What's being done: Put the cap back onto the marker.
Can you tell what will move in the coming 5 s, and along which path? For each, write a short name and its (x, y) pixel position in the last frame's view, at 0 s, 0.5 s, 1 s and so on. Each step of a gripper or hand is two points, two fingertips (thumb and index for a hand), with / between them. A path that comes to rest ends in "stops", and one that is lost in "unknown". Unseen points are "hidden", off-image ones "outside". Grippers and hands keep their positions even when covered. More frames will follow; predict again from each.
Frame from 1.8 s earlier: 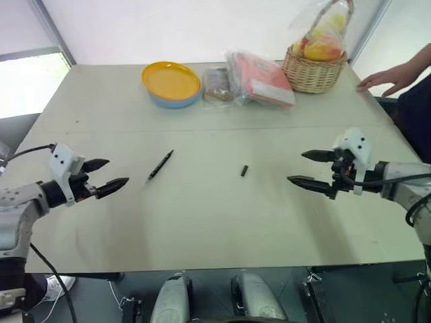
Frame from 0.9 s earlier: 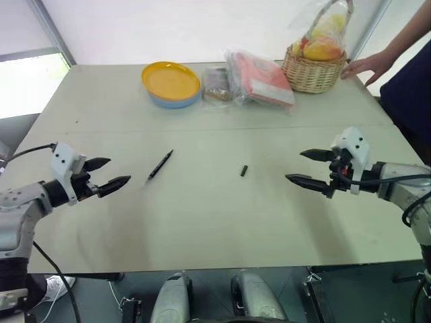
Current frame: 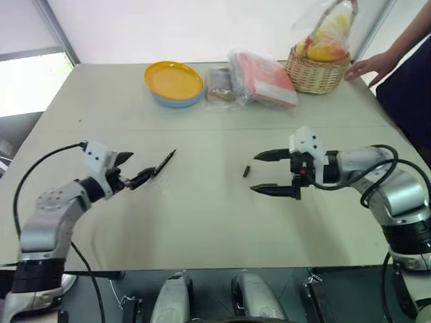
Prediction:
black marker pen: (160, 166) (160, 166) (160, 163) (160, 159) (160, 154) (170, 155) (178, 154) (176, 153) (176, 153) (177, 153) (174, 160)
left gripper: (134, 153)/(156, 168) (148, 154)/(169, 165) (156, 153)/(174, 162) (161, 152)/(172, 159) (166, 150)/(169, 156) (177, 151)/(179, 156) (185, 151)/(187, 155) (183, 150)/(185, 155) (183, 150)/(185, 155) (183, 150)/(185, 155) (181, 157)/(183, 162)
right gripper: (253, 158)/(250, 188) (249, 162)/(243, 191) (250, 162)/(241, 185) (254, 157)/(243, 172) (258, 153)/(245, 159) (257, 159)/(241, 163) (251, 164)/(231, 167) (244, 165)/(238, 168) (243, 167)/(231, 174) (242, 168)/(228, 178) (241, 169)/(228, 177)
human hand: (368, 87)/(345, 79) (366, 86)/(343, 79) (366, 85)/(343, 79) (367, 85)/(343, 78) (368, 85)/(344, 78) (363, 84)/(340, 77) (358, 82)/(335, 75) (356, 82)/(333, 75) (359, 83)/(336, 76) (357, 84)/(334, 77) (354, 86)/(332, 79)

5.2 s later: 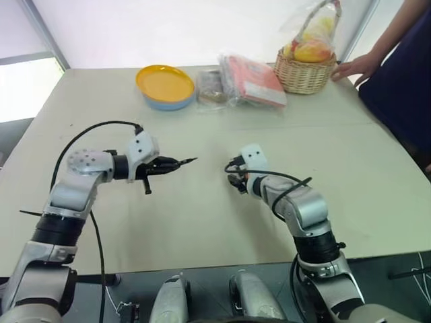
black marker pen: (172, 165) (165, 174) (168, 169) (183, 152) (203, 151) (208, 153) (211, 153) (216, 153) (215, 151) (222, 157) (178, 142)
small black marker cap: (239, 172) (239, 172) (243, 168) (256, 155) (245, 155) (243, 154) (243, 152) (241, 153) (238, 151) (246, 159) (192, 131)
left gripper: (179, 161)/(181, 166) (173, 170)/(174, 175) (176, 166)/(177, 171) (191, 150)/(192, 155) (212, 149)/(212, 154) (217, 150)/(218, 155) (220, 151)/(221, 156) (224, 151)/(224, 156) (222, 149)/(222, 154) (229, 155)/(230, 160) (180, 139)/(183, 143)
right gripper: (241, 169)/(228, 176) (241, 170)/(234, 175) (245, 167)/(242, 171) (257, 153)/(255, 157) (246, 152)/(245, 157) (244, 151)/(242, 157) (244, 150)/(243, 155) (242, 150)/(241, 155) (238, 148)/(237, 153) (243, 137)/(244, 166) (248, 112)/(240, 143)
human hand: (354, 86)/(332, 79) (354, 86)/(332, 80) (355, 84)/(333, 78) (361, 81)/(338, 74) (365, 83)/(341, 76) (367, 84)/(343, 77) stops

